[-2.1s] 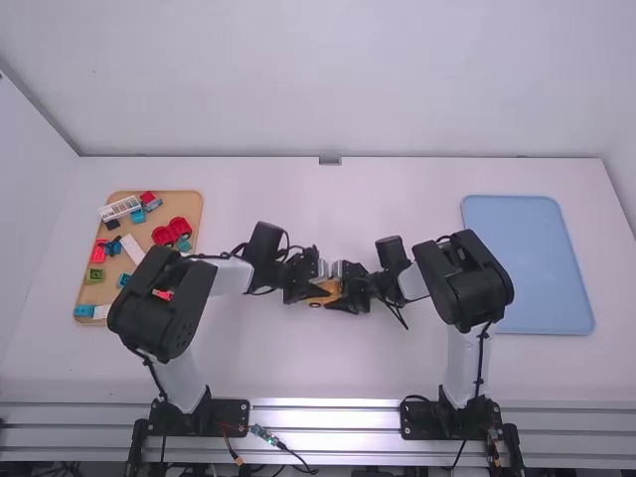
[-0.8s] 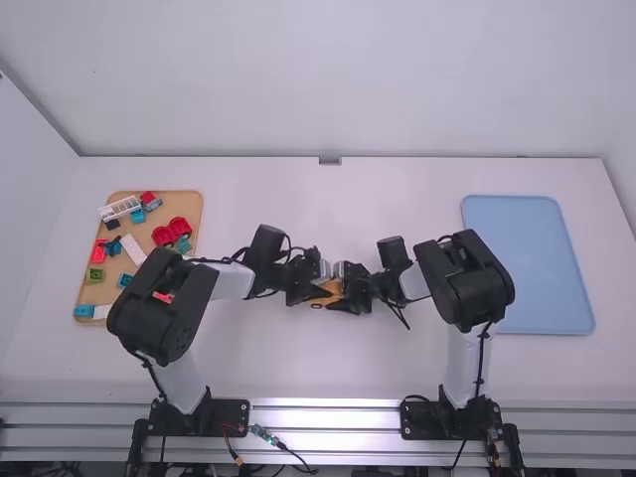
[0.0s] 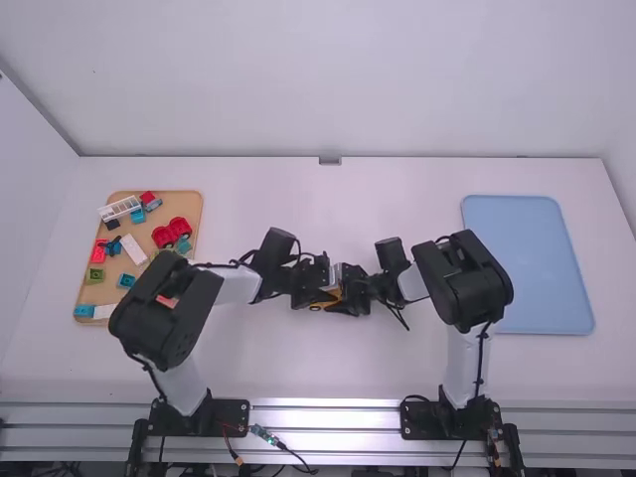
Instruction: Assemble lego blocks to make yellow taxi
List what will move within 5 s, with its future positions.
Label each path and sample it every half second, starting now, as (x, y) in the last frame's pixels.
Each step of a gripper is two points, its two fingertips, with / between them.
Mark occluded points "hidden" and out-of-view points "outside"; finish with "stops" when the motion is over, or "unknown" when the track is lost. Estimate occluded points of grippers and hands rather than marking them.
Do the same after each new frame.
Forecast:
robot's left gripper: (335, 288)/(336, 299) (334, 288)/(335, 298) (326, 286)/(328, 296) (323, 280)/(325, 291) (325, 282)/(326, 293) stops

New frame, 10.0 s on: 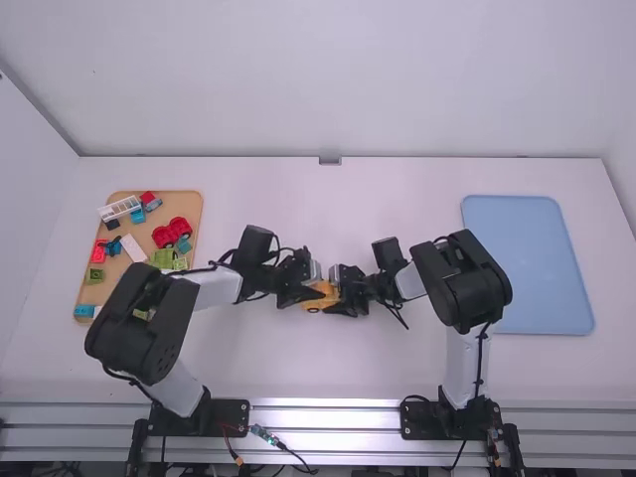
robot's left gripper: (323, 283)/(324, 293) (321, 288)/(322, 299) (321, 288)/(323, 298) (322, 287)/(323, 297) (323, 289)/(324, 300) (325, 288)/(326, 299) (327, 289)/(328, 300) (327, 289)/(328, 299) (326, 290)/(327, 303) stops

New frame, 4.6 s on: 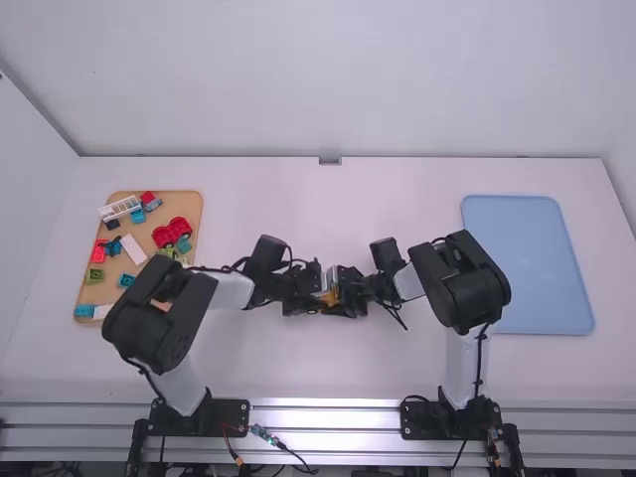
yellow lego car: (321, 300) (321, 300) (321, 299) (321, 298) (321, 297) (368, 282) (447, 259) (498, 250) (510, 262) hidden hidden
yellow lego block: (317, 296) (313, 294) (312, 294) (312, 293) (312, 292) (360, 278) (439, 254) (492, 244) (505, 255) hidden hidden
robot's left gripper: (326, 289)/(327, 306) (320, 284)/(322, 301) (297, 267)/(301, 305) (274, 256)/(281, 298) (271, 259)/(279, 301) (272, 261)/(280, 302) (274, 256)/(282, 297) (273, 255)/(283, 295) (274, 255)/(283, 295) (267, 240)/(282, 276) (259, 245)/(286, 266)
robot's right gripper: (323, 310)/(322, 289) (323, 309)/(322, 289) (323, 309)/(322, 288) (320, 316)/(319, 280) (313, 309)/(313, 285) (325, 301)/(328, 281) (411, 241)/(428, 226) (498, 252)/(523, 249) (493, 260)/(518, 262) (485, 260)/(524, 264) (454, 241)/(498, 240)

